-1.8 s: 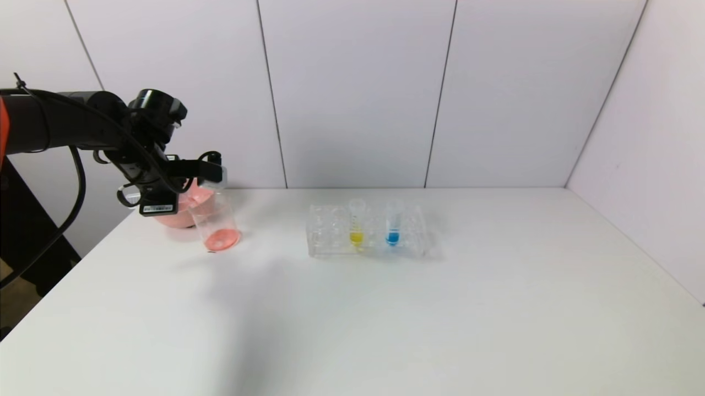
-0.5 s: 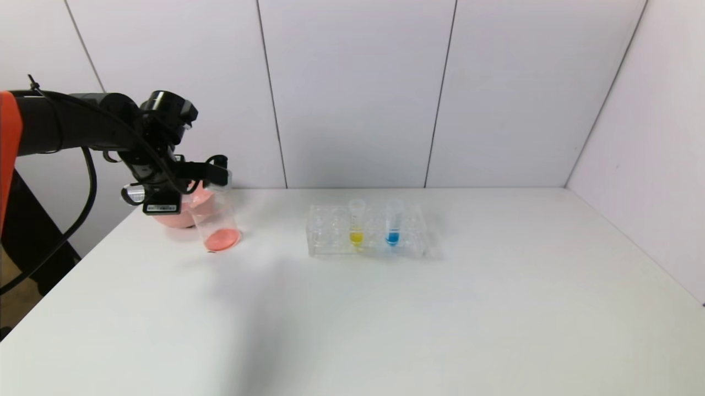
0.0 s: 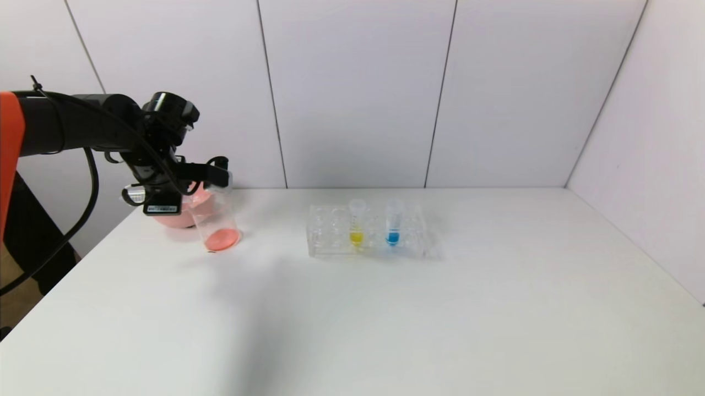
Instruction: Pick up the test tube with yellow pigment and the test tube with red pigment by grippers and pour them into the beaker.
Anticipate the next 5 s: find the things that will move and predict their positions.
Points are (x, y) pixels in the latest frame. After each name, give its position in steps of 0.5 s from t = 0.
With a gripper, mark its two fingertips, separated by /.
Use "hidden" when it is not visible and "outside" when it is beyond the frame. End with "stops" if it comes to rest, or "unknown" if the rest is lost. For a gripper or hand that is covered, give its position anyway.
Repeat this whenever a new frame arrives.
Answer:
clear empty test tube: (169, 195) (167, 184) (168, 173) (145, 143) (138, 126) (143, 126) (160, 139) (168, 156) (166, 166) (166, 171) (165, 174)
robot's left gripper: (175, 194)/(174, 205) (181, 176)/(184, 187) (181, 164)/(189, 173) (160, 133)/(172, 138) (143, 111)/(157, 112) (135, 120)/(149, 119) (161, 130)/(172, 128) (165, 144)/(176, 143) (166, 160)/(176, 159) stops

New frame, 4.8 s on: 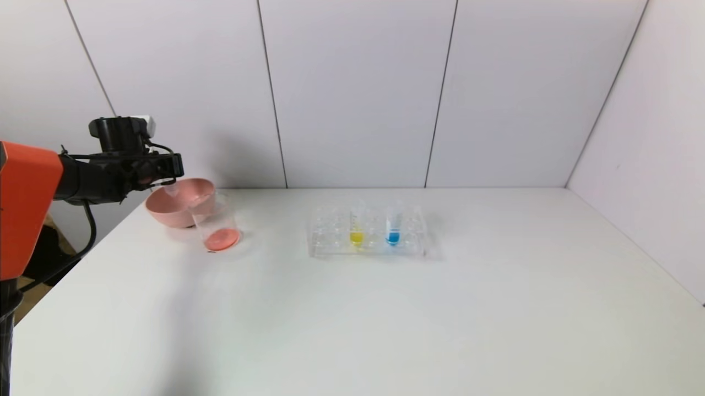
clear empty test tube: (165, 174) (165, 175) (165, 176) (168, 178) (169, 179) (185, 194) (189, 200) stops
robot's left gripper: (164, 162)/(175, 162) (165, 164)/(175, 163) (165, 166)/(175, 165) (167, 167)/(178, 167) (169, 168)/(179, 167) (159, 165)/(188, 163) (151, 163)/(193, 160) (148, 158)/(190, 155) (138, 150)/(185, 147) (122, 141)/(176, 139) (102, 139)/(164, 142)

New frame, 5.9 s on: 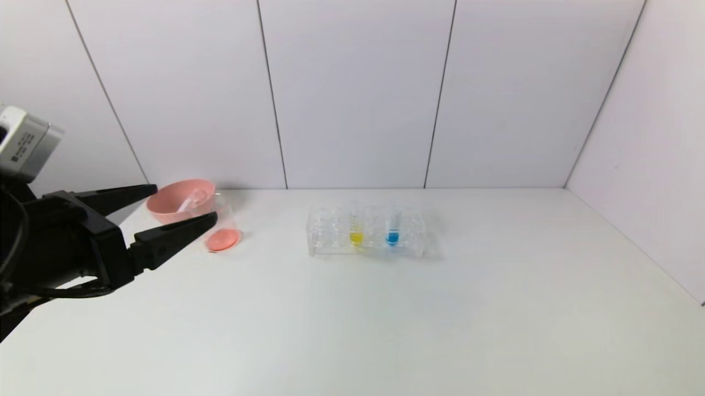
robot's left gripper: (152, 190)/(205, 214) (213, 226)/(260, 257) (274, 222)/(319, 250) (310, 227)/(362, 243) (320, 222)/(371, 232) (330, 219)/(379, 227) (334, 211)/(380, 217) (340, 209)/(385, 215) (337, 209)/(381, 214) stops

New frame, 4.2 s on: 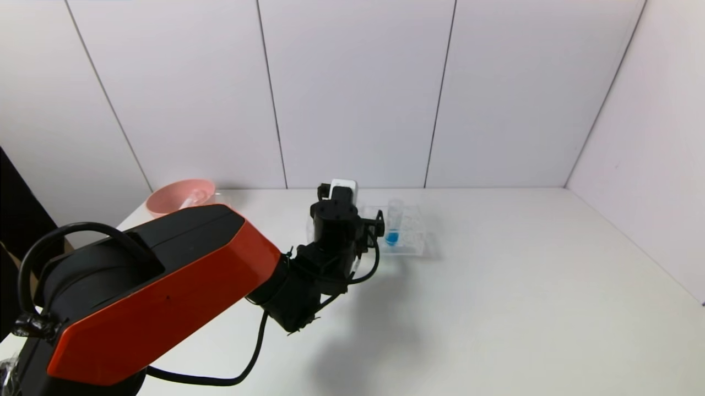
test tube with yellow liquid: hidden hidden hidden hidden hidden hidden hidden (347, 199) (340, 184) (327, 170) (304, 159)
robot's left gripper: (334, 208)/(379, 213) (333, 208)/(378, 213) (334, 211)/(374, 215) (348, 214)/(359, 216) (347, 214)/(358, 215) (346, 210)/(357, 211) (346, 199)/(357, 201) (344, 183)/(356, 185) (340, 167)/(353, 169) (324, 145)/(338, 147) (307, 142)/(320, 144)

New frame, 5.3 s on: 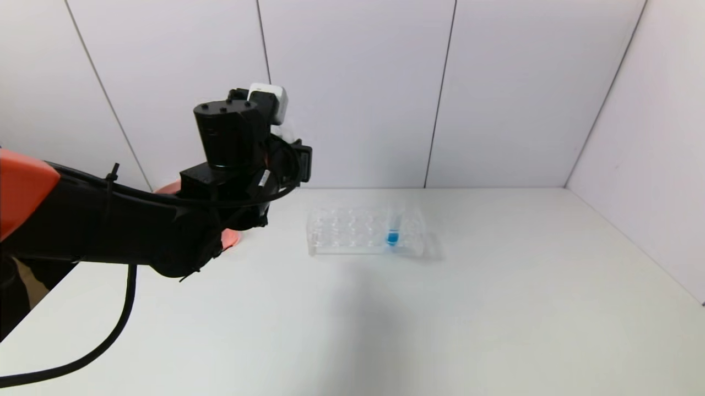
test tube with yellow liquid: (285, 154) (243, 151) (202, 151) (178, 159) (154, 166) (137, 173) (135, 177) (140, 180) (147, 182) (154, 184) (156, 183)
robot's left gripper: (285, 140)/(298, 142) (245, 137)/(257, 138) (202, 138)/(215, 139) (165, 144)/(178, 145) (138, 155)/(152, 155) (134, 164)/(147, 164) (134, 169)/(146, 169) (142, 168)/(153, 170) (149, 173)/(158, 176) (159, 175)/(167, 180) (162, 170)/(170, 176)

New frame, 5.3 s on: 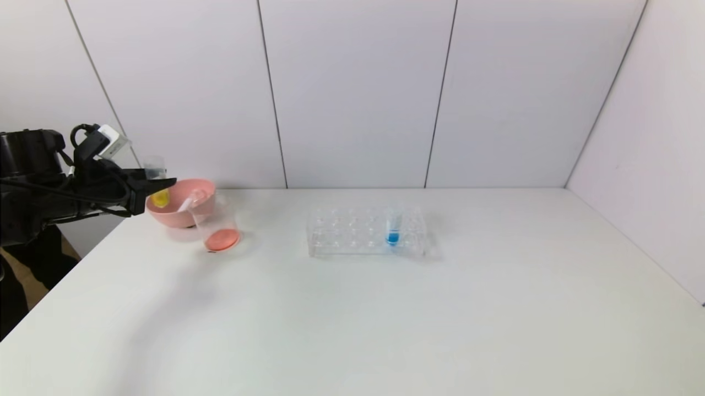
test tube with yellow liquid: (157, 183) (156, 185) (154, 185) (152, 180) (149, 174) (149, 172) (149, 169) (143, 158) (137, 151) (133, 166) (134, 187)
robot's left gripper: (163, 174)/(171, 179) (163, 177)/(170, 183) (162, 177)/(169, 183) (162, 177)/(169, 183) (157, 168)/(164, 172) (153, 164)/(161, 167) (153, 159)/(161, 161) (150, 157)/(158, 158) (137, 142)/(146, 141) (139, 149)/(148, 151) (142, 181)/(150, 187)

